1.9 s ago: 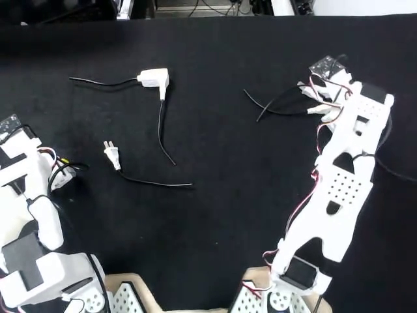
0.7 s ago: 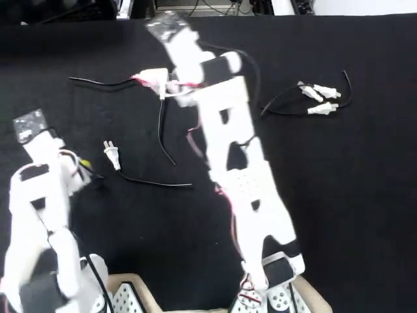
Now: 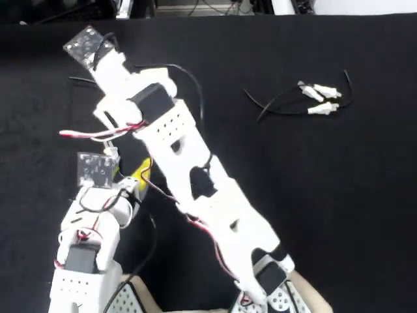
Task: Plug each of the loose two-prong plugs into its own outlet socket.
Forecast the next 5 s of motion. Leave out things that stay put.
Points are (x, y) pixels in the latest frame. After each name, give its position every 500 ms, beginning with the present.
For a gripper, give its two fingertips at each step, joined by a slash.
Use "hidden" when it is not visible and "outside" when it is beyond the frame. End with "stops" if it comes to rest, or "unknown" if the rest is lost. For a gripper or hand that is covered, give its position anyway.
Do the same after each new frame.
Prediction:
left gripper: (113, 147)/(150, 158) (119, 141)/(128, 143) (101, 126)/(109, 128) (84, 112)/(89, 113) (117, 127)/(124, 129) (112, 114)/(119, 115) (114, 110)/(120, 111) (107, 109)/(112, 110) (78, 102)/(81, 102) (84, 104)/(89, 104) (111, 124)/(117, 125)
right gripper: (119, 106)/(135, 95) (103, 112)/(117, 100) (99, 106)/(114, 95) (95, 100)/(110, 89) (85, 104)/(100, 91) (85, 101)/(98, 89) (91, 96)/(102, 86) (91, 97)/(102, 87) (102, 111)/(111, 102) (98, 102)/(107, 95) (83, 110)/(90, 103)

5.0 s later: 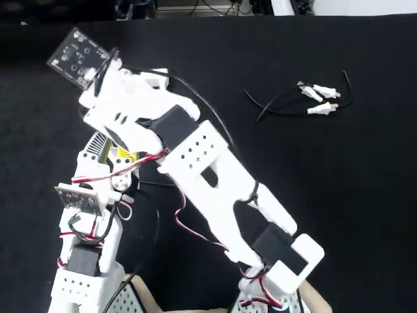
white outlet socket with black cord: hidden hidden hidden hidden (172, 96) (212, 136) (220, 151) stops
left gripper: (111, 124)/(117, 125) (113, 116)/(118, 118) (78, 107)/(83, 107) (61, 117)/(65, 116) (64, 125)/(67, 124) (64, 125)/(67, 124) (66, 128)/(69, 127) (68, 132)/(76, 130) (70, 137)/(100, 133) (79, 139)/(112, 134) (89, 139)/(122, 135)
right gripper: (83, 110)/(90, 103) (100, 106)/(106, 101) (129, 133)/(134, 128) (143, 119)/(148, 115) (177, 117)/(191, 106) (212, 149)/(226, 138) (219, 162)/(241, 146) (223, 162)/(264, 136) (237, 159)/(286, 129) (239, 159)/(288, 130) (239, 160)/(287, 133)

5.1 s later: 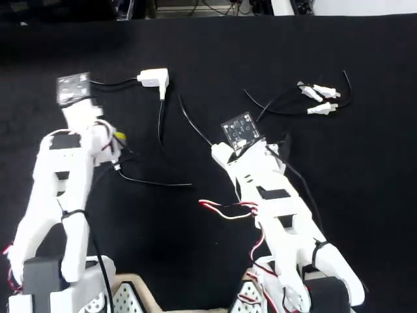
white two-prong plug with black cord: (125, 166) (125, 166) (125, 166) (125, 166) (125, 166) (121, 165) (136, 170) (140, 177) (140, 183) (141, 190) (142, 191)
left gripper: (91, 140)/(124, 135) (90, 140)/(121, 134) (88, 140)/(119, 132) (87, 141)/(117, 132) (92, 147)/(118, 137) (97, 151)/(110, 146) (119, 158)/(128, 155) (122, 165)/(132, 162) (120, 172)/(131, 169) (118, 179)/(130, 175) (112, 183)/(134, 173)

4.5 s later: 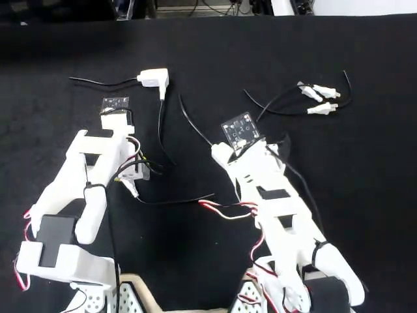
white two-prong plug with black cord: (141, 190) (142, 191) (143, 192) (149, 194) (155, 195) (156, 175) stops
left gripper: (118, 179)/(130, 175) (112, 183)/(134, 173) (107, 186)/(138, 171) (121, 182)/(146, 173) (135, 178)/(154, 174) (136, 160)/(151, 158) (134, 159)/(152, 156) (138, 167)/(154, 165) (143, 177)/(156, 177) (145, 179)/(158, 180) (141, 181)/(152, 180)

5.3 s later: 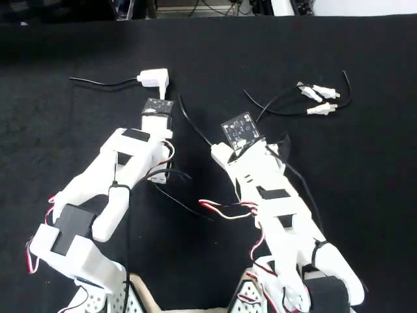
white two-prong plug with black cord: (158, 181) (159, 165) (168, 160) (174, 155) (172, 151) (170, 147) (171, 151) (172, 152) (174, 149) (176, 144) (174, 139)
left gripper: (148, 177)/(153, 178) (153, 164)/(158, 166) (161, 159)/(166, 162) (166, 153)/(171, 158) (165, 149)/(169, 154) (163, 144)/(167, 150) (165, 149)/(169, 154) (165, 149)/(170, 155) (165, 146)/(169, 152) (166, 144)/(171, 149) (163, 141)/(169, 146)
right gripper: (239, 160)/(287, 133) (242, 157)/(292, 133) (247, 149)/(300, 132) (245, 142)/(296, 131) (215, 141)/(245, 134) (185, 140)/(194, 137) (182, 140)/(187, 138) (187, 139)/(191, 136) (189, 138)/(193, 136) (186, 142)/(191, 139) (184, 145)/(190, 141)

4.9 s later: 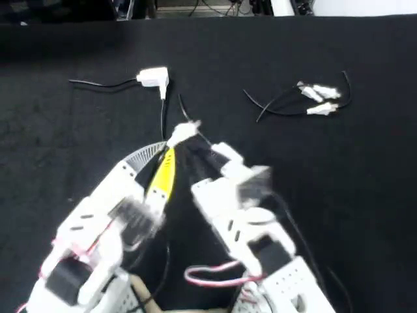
white two-prong plug with black cord: (178, 140) (160, 138) (149, 139) (149, 144) (154, 139) (157, 124) (132, 124) (132, 128) (134, 132) stops
white outlet socket with black cord: (220, 151) (220, 151) (220, 151) (220, 151) (220, 151) (220, 151) (220, 151) (220, 151) (220, 151) (216, 152) (207, 156)
left gripper: (167, 142)/(172, 147) (149, 141)/(155, 145) (140, 142)/(146, 145) (145, 145)/(151, 148) (152, 140)/(158, 142) (153, 124)/(159, 126) (121, 121)/(129, 122) (119, 124)/(133, 124) (119, 127)/(139, 126) stops
right gripper: (184, 145)/(189, 142) (186, 148)/(195, 141) (198, 148)/(210, 140) (225, 143)/(239, 138) (250, 141)/(266, 139) (263, 145)/(279, 145) (246, 150)/(265, 147) (256, 149)/(277, 145) (249, 153)/(274, 149) (235, 147)/(260, 140) (233, 129)/(257, 124)

